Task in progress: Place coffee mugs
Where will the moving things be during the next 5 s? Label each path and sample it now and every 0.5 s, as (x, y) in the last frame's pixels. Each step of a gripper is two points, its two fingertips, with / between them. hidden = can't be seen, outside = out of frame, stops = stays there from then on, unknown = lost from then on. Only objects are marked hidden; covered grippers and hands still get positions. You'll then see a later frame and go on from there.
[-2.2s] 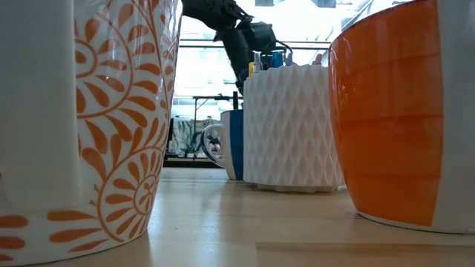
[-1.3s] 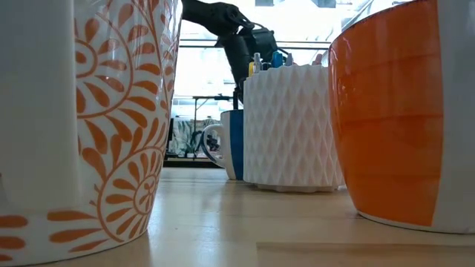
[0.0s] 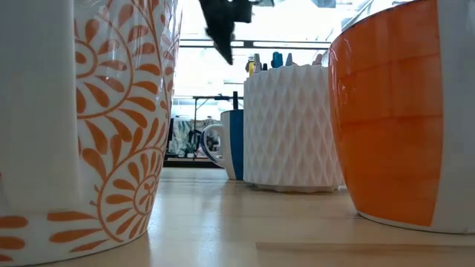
white mug with blue panel: (244, 145) (244, 145) (244, 145) (244, 145) (244, 145) (245, 145) (247, 145) (250, 144) (240, 128) (253, 70) (300, 52)
left gripper: (231, 65)/(232, 63) (210, 47)/(217, 34) outside outside outside outside outside outside outside outside outside
right gripper: outside outside (291, 67)/(299, 68) (262, 79)/(272, 79) (261, 110)/(276, 110) (259, 124)/(275, 124) (260, 131)/(272, 131) (262, 131)/(268, 131) (250, 113)/(255, 113) (261, 55)/(266, 55) (305, 40)/(310, 40)

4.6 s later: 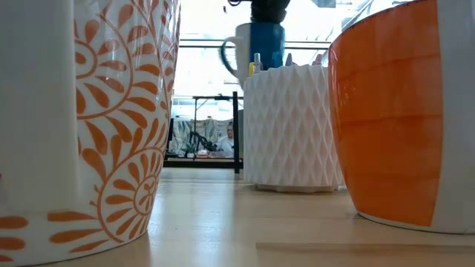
white mug with blue panel: (257, 56) (310, 51) hidden hidden hidden hidden hidden hidden hidden hidden hidden
right gripper: (264, 42)/(269, 42) (315, 40)/(321, 40) (347, 79)/(352, 79) (370, 109)/(375, 109) (378, 120)/(383, 120) (381, 125)/(387, 125) (379, 126)/(389, 126) (379, 122)/(391, 122) (384, 111)/(397, 111) (394, 90)/(407, 90) (384, 76)/(397, 76)

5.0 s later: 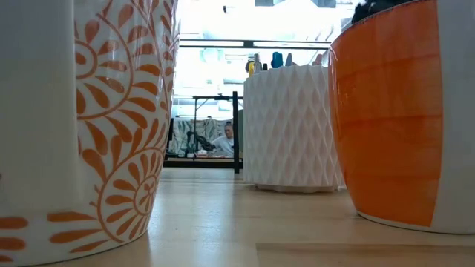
right gripper: (384, 76)/(397, 76) (384, 76)/(397, 76) (385, 75)/(398, 75) (385, 77)/(398, 77) (384, 84)/(397, 84) (384, 88)/(395, 88) (384, 93)/(394, 93) stops

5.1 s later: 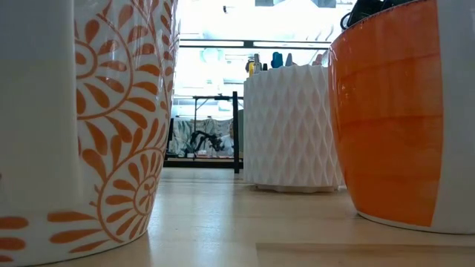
blue leaf-patterned mug: hidden hidden hidden hidden (211, 82) (256, 60) (267, 52) (269, 51) (271, 51) (274, 52) (278, 56)
left gripper: outside outside outside outside (202, 70)/(208, 67) (248, 56)/(252, 53) (257, 53)/(260, 49) (258, 53)/(262, 49) (260, 53)/(263, 48) (262, 55)/(266, 50) (265, 59)/(269, 54)
right gripper: (384, 93)/(394, 93) (384, 93)/(394, 93) (384, 93)/(394, 93) (381, 92)/(392, 92) (379, 90)/(390, 90) (347, 73)/(357, 74) (311, 52)/(321, 53) (301, 45)/(310, 47) (297, 43)/(306, 44) stops

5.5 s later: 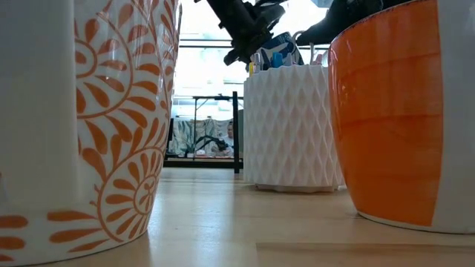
blue leaf-patterned mug: (281, 61) (280, 59) (284, 54) (285, 45) (298, 52) (307, 55) hidden hidden hidden hidden hidden
left gripper: (269, 63)/(272, 59) (271, 57)/(275, 53) (279, 50)/(282, 46) (282, 39)/(285, 35) (283, 36)/(288, 31) (255, 36)/(260, 31) (202, 4)/(205, 1) outside outside outside outside
right gripper: (295, 42)/(303, 43) (294, 42)/(301, 44) (294, 40)/(298, 41) (291, 31)/(294, 30) (291, 48)/(294, 46) (291, 59)/(293, 56) (290, 60)/(293, 62) (306, 83)/(309, 85) (307, 105)/(310, 107) (308, 120)/(311, 123) (309, 132)/(312, 134)

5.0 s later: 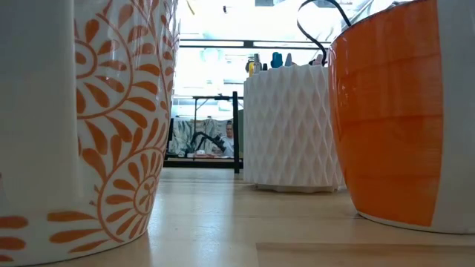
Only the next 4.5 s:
right gripper: (309, 132)/(312, 134) (309, 133)/(312, 136) (310, 135)/(312, 137) (310, 135)/(312, 137) (310, 135)/(312, 137) (309, 135)/(313, 137) (308, 135)/(314, 137) (311, 131)/(320, 133) (318, 124)/(328, 126) (321, 128)/(331, 131)

